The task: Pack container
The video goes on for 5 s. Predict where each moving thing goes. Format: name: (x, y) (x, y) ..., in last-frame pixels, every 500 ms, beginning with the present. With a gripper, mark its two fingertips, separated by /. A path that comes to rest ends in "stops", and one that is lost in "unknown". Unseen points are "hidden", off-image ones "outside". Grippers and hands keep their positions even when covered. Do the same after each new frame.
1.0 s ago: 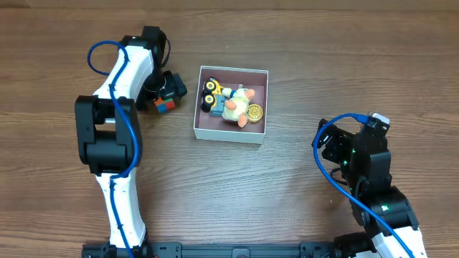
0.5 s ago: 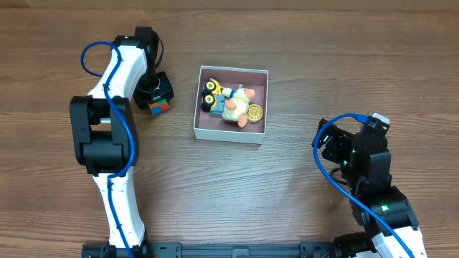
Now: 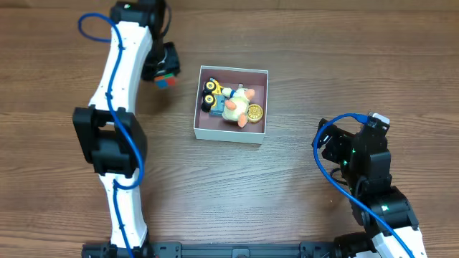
multicolored puzzle cube: (165, 79) (193, 88) (221, 96) (244, 103) (247, 102) (251, 102) (253, 106) stops
plush duck toy: (237, 105) (236, 109) (234, 112) stops
robot's left gripper: (158, 80)/(174, 75) (229, 89)/(251, 90) (220, 84)/(256, 85) (216, 109)/(225, 109) (230, 109)/(230, 109) (233, 112)/(233, 112) (238, 104)/(238, 104) (185, 73)/(221, 69) (150, 110)/(199, 114) (151, 124)/(198, 124) (197, 93)/(234, 108)

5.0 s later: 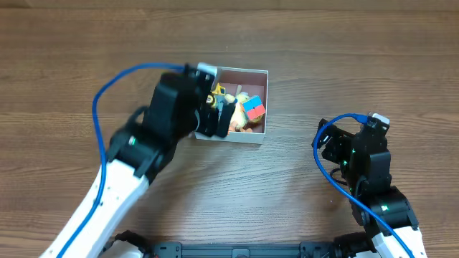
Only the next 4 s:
robot's left gripper: (197, 93)/(234, 108) (138, 128)/(177, 138) (134, 132)/(174, 146) (135, 139)/(173, 149) stops
robot's right gripper: (322, 122)/(354, 136) (322, 122)/(354, 136) (322, 122)/(354, 136) (322, 122)/(354, 136) (322, 123)/(354, 137) (347, 134)/(383, 146) (337, 136)/(375, 135) (330, 141)/(366, 141) (330, 141)/(367, 141)

